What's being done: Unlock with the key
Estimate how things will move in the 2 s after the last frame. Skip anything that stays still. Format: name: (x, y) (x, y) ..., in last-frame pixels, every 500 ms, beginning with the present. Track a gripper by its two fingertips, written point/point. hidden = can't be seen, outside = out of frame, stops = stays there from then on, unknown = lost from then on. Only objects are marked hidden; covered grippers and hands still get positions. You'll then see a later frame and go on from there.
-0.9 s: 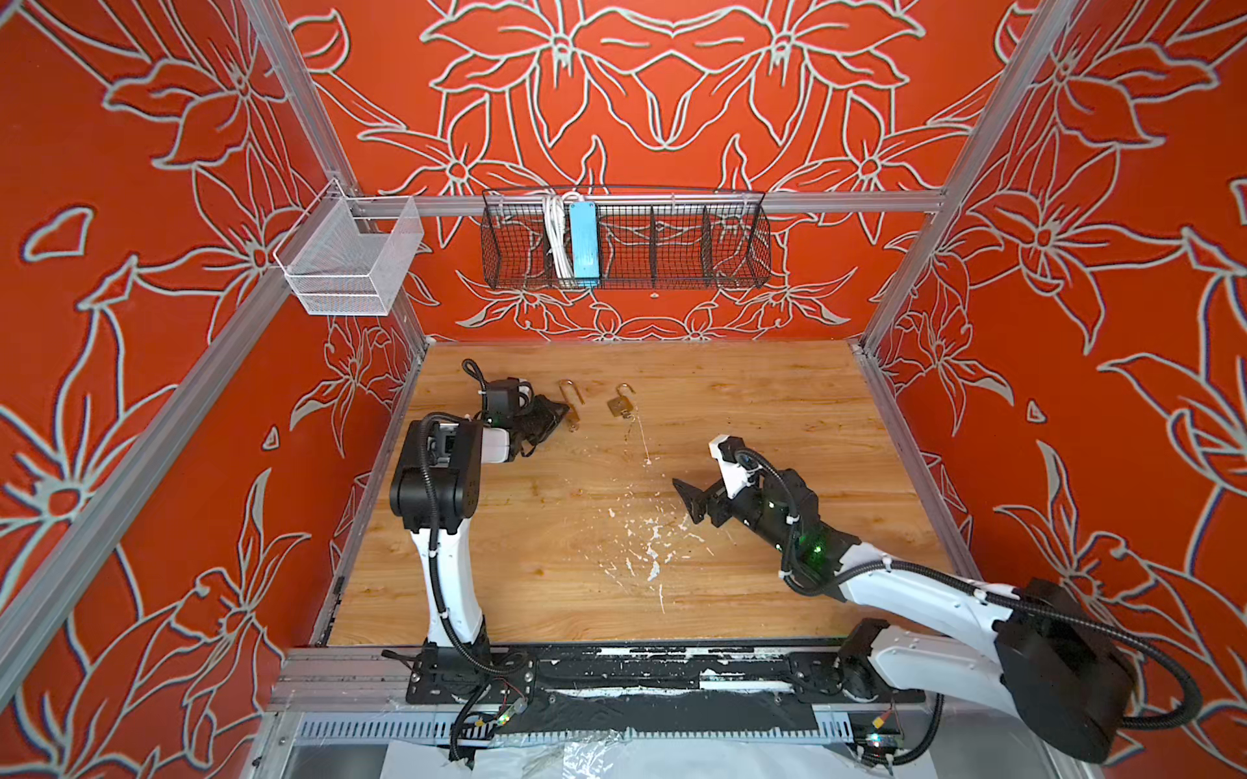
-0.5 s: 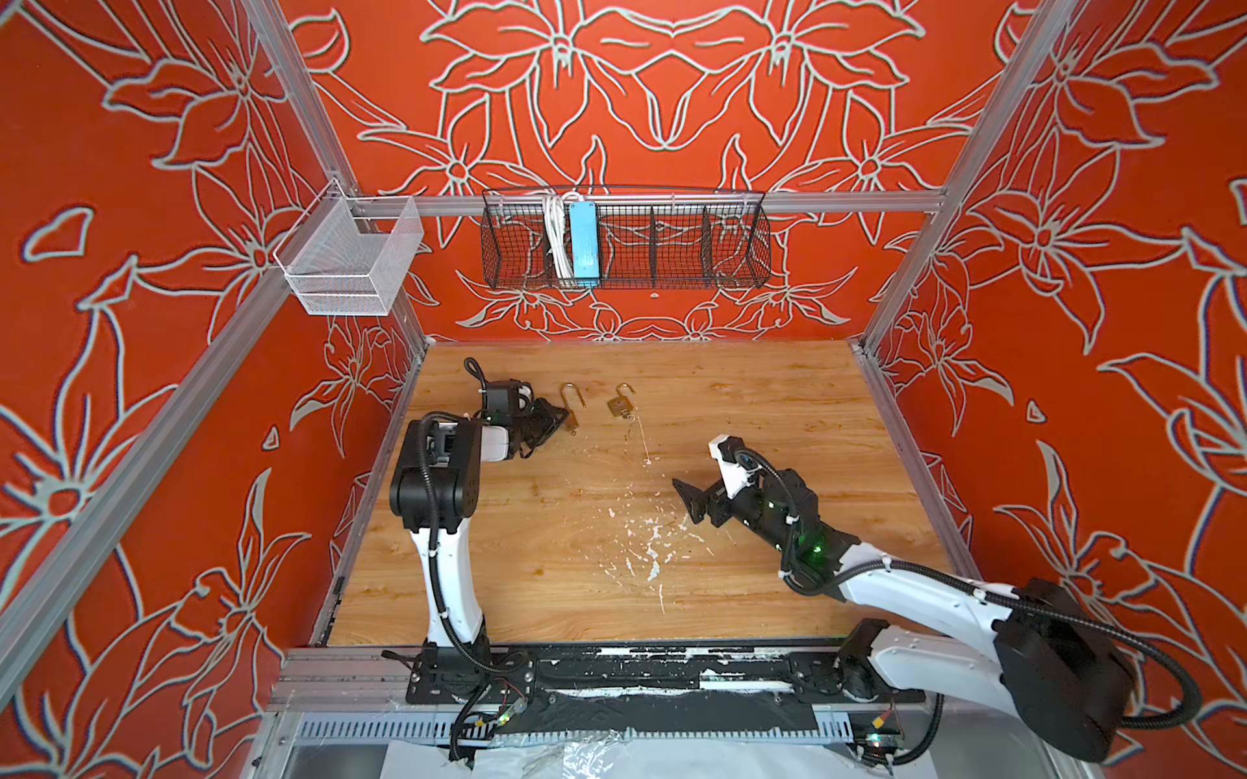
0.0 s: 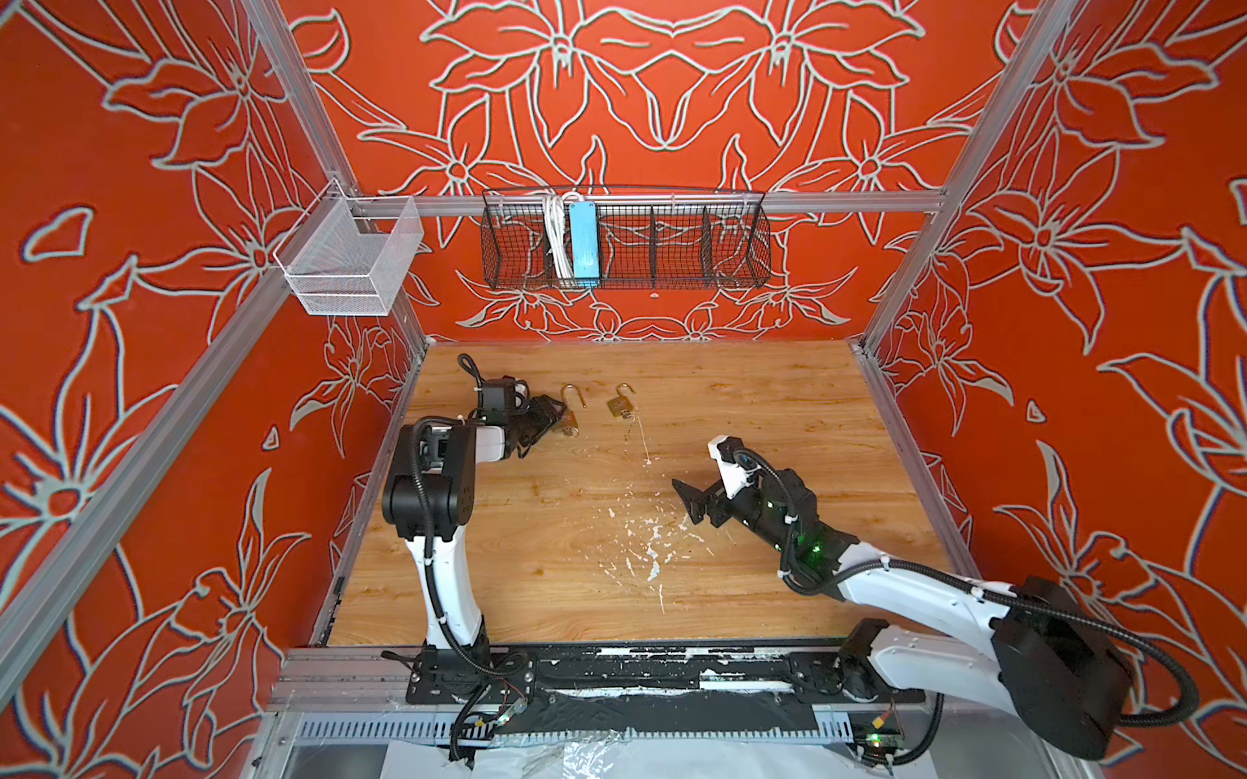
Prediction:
robot's left gripper: (550, 420)/(565, 406) (506, 422)/(541, 402) (451, 485)/(500, 469) (473, 476)/(520, 469) (474, 465)/(520, 458)
robot's right gripper: (673, 482)/(711, 454) (695, 466)/(738, 447) (807, 447)/(863, 461) (818, 467)/(873, 482) (795, 452)/(846, 452)

